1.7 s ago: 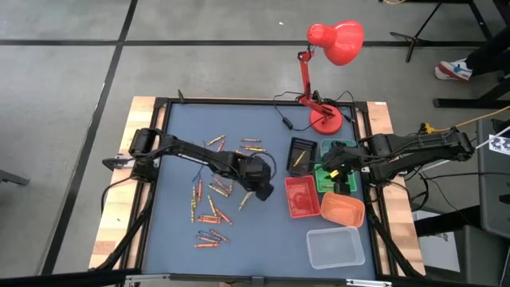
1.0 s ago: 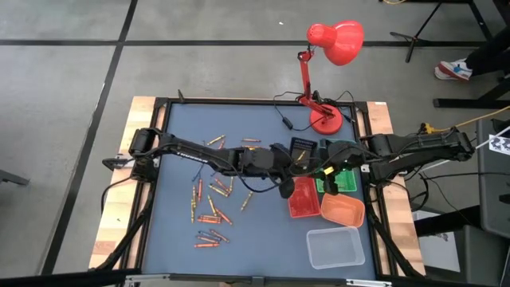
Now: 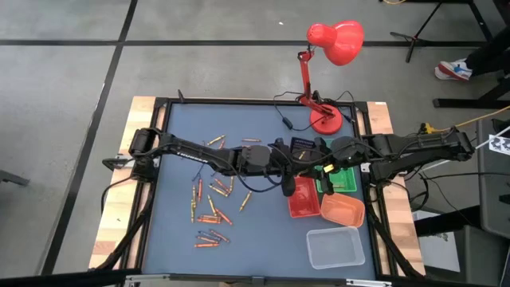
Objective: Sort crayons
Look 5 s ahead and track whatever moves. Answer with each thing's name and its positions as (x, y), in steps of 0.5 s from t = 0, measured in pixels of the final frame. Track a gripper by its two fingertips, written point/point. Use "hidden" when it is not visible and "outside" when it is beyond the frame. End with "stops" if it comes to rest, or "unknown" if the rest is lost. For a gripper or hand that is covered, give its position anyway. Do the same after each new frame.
robot's left gripper: (310, 164)/(310, 164) (309, 164)/(309, 166) (302, 168)/(303, 171) (292, 173)/(293, 177) (284, 175)/(285, 178) (269, 172)/(271, 175) (248, 166)/(251, 168) (243, 169)/(245, 170) (242, 170)/(245, 172) (249, 170)/(249, 170) (276, 173)/(276, 173)
robot's right gripper: (299, 176)/(299, 169) (300, 173)/(300, 172) (318, 176)/(318, 175) (332, 175)/(332, 173) (334, 177)/(334, 173) (334, 177)/(334, 173) (333, 177)/(334, 173) (333, 177)/(334, 173) (333, 177)/(334, 173) (322, 178)/(322, 173) (310, 177)/(310, 172)

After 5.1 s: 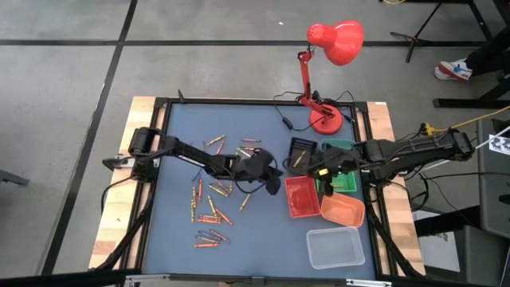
blue crayon: (285, 170) (291, 173) (296, 176) (300, 179) (300, 179) (304, 181) (323, 195) (332, 202) (334, 207) stops
robot's left gripper: (283, 173)/(283, 173) (295, 174)/(295, 175) (294, 181)/(294, 181) (294, 181)/(294, 182) (294, 182)/(294, 182) (294, 182)/(294, 185) (288, 187)/(289, 192) (285, 187)/(286, 192) (273, 196)/(273, 201) (251, 199)/(253, 203) (246, 197)/(248, 201)
robot's right gripper: (308, 176)/(309, 172) (298, 177)/(298, 172) (297, 180)/(297, 175) (296, 183)/(295, 178) (296, 181)/(296, 180) (300, 184)/(300, 183) (323, 194)/(323, 194) (338, 196)/(338, 194) (338, 196)/(337, 191) (336, 193)/(336, 188) (334, 190)/(335, 184)

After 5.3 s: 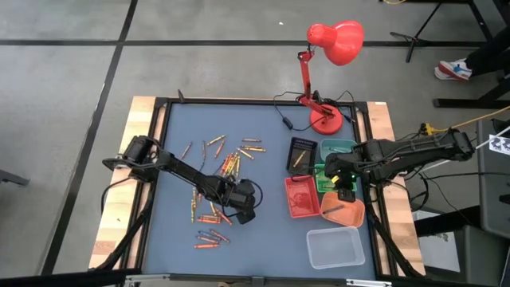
yellow crayon: hidden hidden hidden hidden hidden (291, 150) (295, 153) (294, 158) stops
robot's left gripper: (246, 199)/(248, 202) (246, 199)/(248, 201) (254, 196)/(254, 197) (274, 185)/(274, 185) (287, 163)/(287, 163) (293, 147)/(294, 147) (299, 151)/(299, 152) (297, 153)/(298, 154) (295, 143)/(297, 146) (281, 131)/(283, 133) (251, 135)/(252, 138)
robot's right gripper: (334, 190)/(334, 184) (333, 190)/(333, 184) (331, 190)/(331, 184) (328, 190)/(328, 184) (324, 190)/(324, 184) (318, 190)/(318, 184) stops

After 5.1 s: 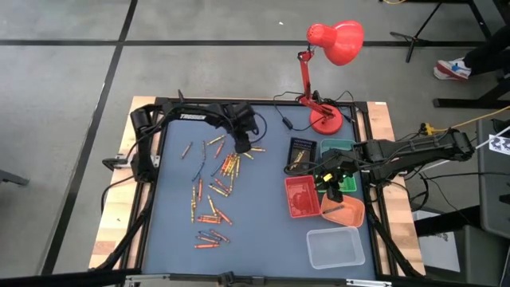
robot's left gripper: (248, 138)/(248, 141) (246, 142)/(246, 145) (248, 144)/(248, 145) (269, 152)/(269, 152) (289, 179)/(289, 179) (299, 191)/(299, 194) (294, 184)/(294, 189) (245, 168)/(248, 171) (238, 166)/(241, 168) (236, 168)/(240, 170) (241, 168)/(241, 169)
robot's right gripper: (316, 190)/(315, 184) (315, 187)/(315, 181) (315, 186)/(315, 181) (321, 193)/(321, 188) (324, 201)/(323, 195) (327, 205)/(325, 199) (326, 204)/(325, 198) (324, 199)/(323, 193) stops

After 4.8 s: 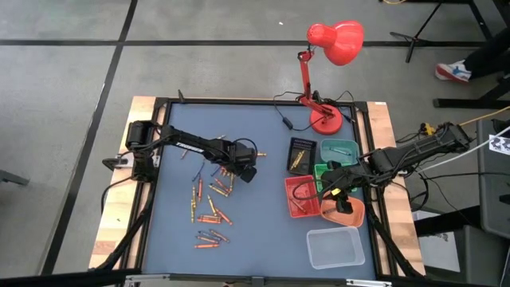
yellow-green crayon: hidden hidden (291, 169) (294, 175) (296, 180) (299, 181) (313, 181) (326, 179) (327, 176) hidden hidden
robot's left gripper: (237, 168)/(240, 170) (248, 171)/(248, 171) (286, 175)/(286, 175) (294, 182)/(294, 183) (295, 183)/(295, 184) (294, 183)/(294, 184) (291, 184)/(290, 189) (290, 184)/(290, 189) (268, 184)/(269, 189) (225, 177)/(226, 181) (217, 177)/(217, 182)
robot's right gripper: (323, 199)/(322, 193) (323, 199)/(322, 193) (310, 187)/(310, 181) (299, 185)/(299, 178) (296, 184)/(296, 178) (296, 182)/(296, 181) (314, 183)/(314, 182) (329, 181)/(329, 178) (330, 187)/(330, 180) stops

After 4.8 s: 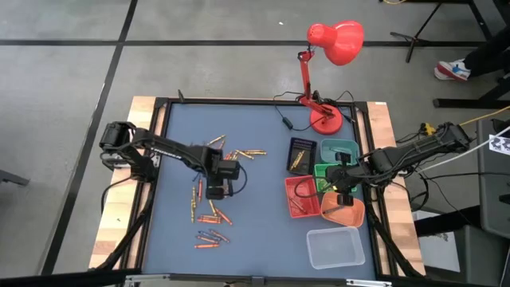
robot's left gripper: (220, 176)/(220, 181) (218, 179)/(218, 183) (220, 180)/(220, 184) (220, 182)/(220, 182) (241, 184)/(241, 185) (273, 178)/(273, 179) (276, 183)/(276, 183) (276, 186)/(276, 187) (276, 186)/(276, 187) (275, 185)/(275, 190) (272, 185)/(272, 190)
robot's right gripper: (330, 187)/(330, 180) (330, 187)/(330, 180) (329, 187)/(330, 180) (329, 187)/(329, 180) (317, 190)/(317, 183) (304, 191)/(303, 184) (293, 183)/(293, 174) (278, 189)/(277, 180) (276, 187)/(276, 184) (277, 190)/(277, 189) (301, 220)/(300, 219)

